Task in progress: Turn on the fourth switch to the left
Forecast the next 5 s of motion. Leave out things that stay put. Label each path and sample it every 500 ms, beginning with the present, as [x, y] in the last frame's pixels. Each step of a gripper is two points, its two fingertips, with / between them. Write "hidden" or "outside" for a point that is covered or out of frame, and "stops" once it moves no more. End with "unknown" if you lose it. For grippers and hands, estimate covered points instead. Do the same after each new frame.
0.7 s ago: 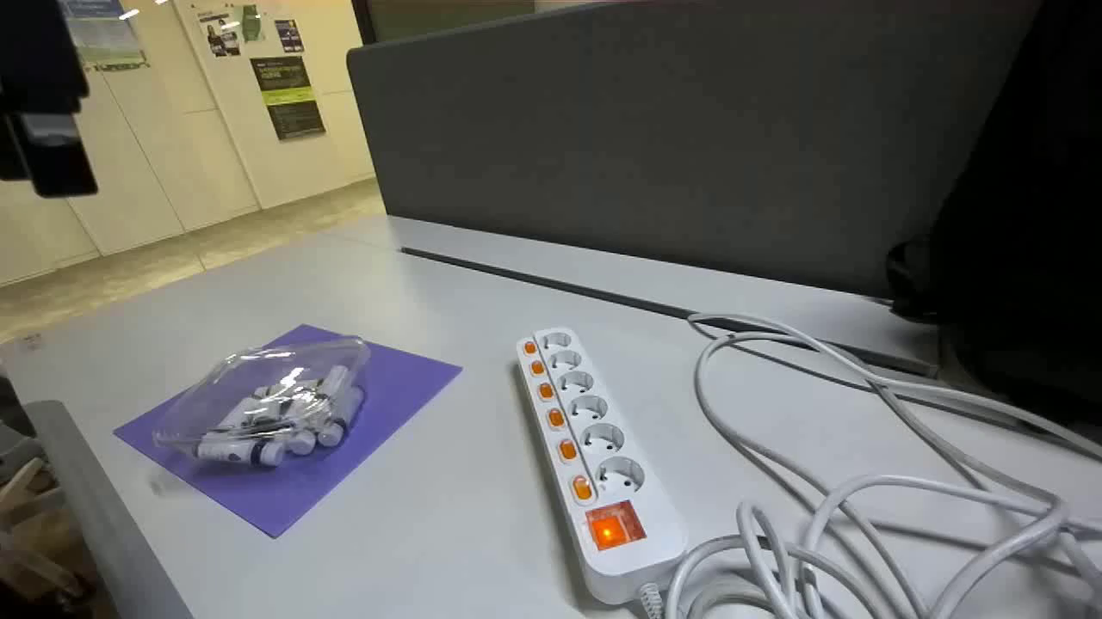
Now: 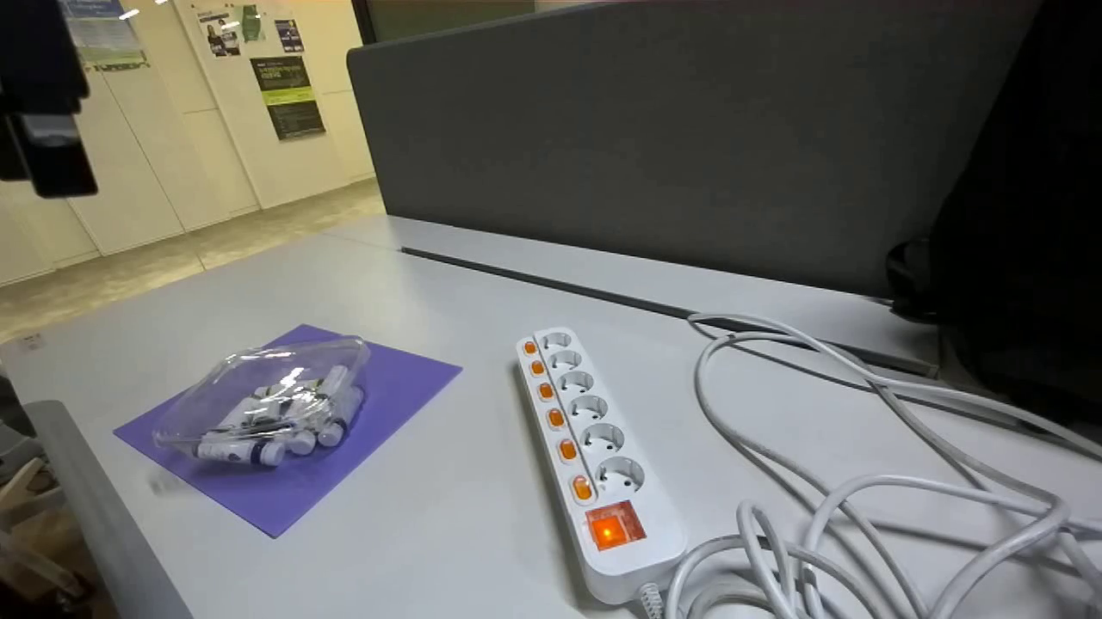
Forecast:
black robot gripper: [67, 193]/[14, 177] [216, 245]/[171, 225] [364, 297]/[328, 273] [474, 335]/[448, 312] [505, 343]/[494, 333] [528, 361]/[521, 355] [549, 384]/[542, 377] [551, 390]/[545, 383] stops

